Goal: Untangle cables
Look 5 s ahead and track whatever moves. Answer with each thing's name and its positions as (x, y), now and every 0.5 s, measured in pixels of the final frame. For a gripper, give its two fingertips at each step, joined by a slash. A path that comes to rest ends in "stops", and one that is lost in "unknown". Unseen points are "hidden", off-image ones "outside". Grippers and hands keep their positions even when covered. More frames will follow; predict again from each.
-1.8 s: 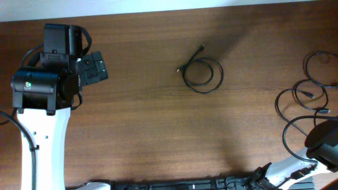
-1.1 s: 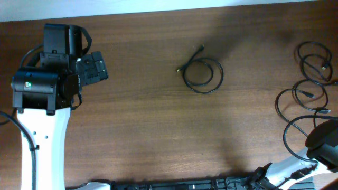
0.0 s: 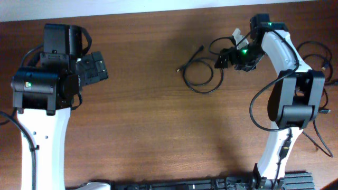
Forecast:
black cable in round coil: (202, 73) (194, 73) (187, 72) (184, 66) (237, 20) (273, 36) (276, 59) (276, 63) stops
robot's left gripper: (63, 75)/(98, 66) (63, 75)/(98, 66) (63, 75)/(98, 66) (63, 75)/(98, 66) (63, 75)/(98, 66) (63, 75)/(98, 66) (63, 75)/(98, 66) (63, 75)/(98, 66) (63, 75)/(98, 66) (63, 75)/(98, 66) (70, 80)/(101, 68)
robot's right gripper: (215, 66)/(234, 68) (211, 73)/(227, 75) (203, 75)/(216, 78) (199, 74)/(199, 74) outside (293, 17)/(293, 17) (278, 31)/(303, 41) (284, 29)/(323, 37) (271, 28)/(310, 35) stops

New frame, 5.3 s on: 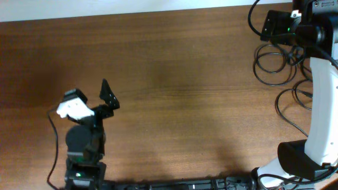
robot's left gripper: (77, 89)/(105, 80) (81, 109)/(109, 102) (79, 117)/(105, 109) stops
robot's right gripper: (270, 28)/(309, 35) (270, 28)/(309, 35) (270, 28)/(309, 35) (270, 28)/(309, 35) (270, 28)/(309, 35) (259, 22)/(294, 28) (238, 78)/(265, 84) (230, 105)/(253, 108) (241, 103)/(267, 104) (236, 104)/(265, 100) (236, 104)/(265, 100)

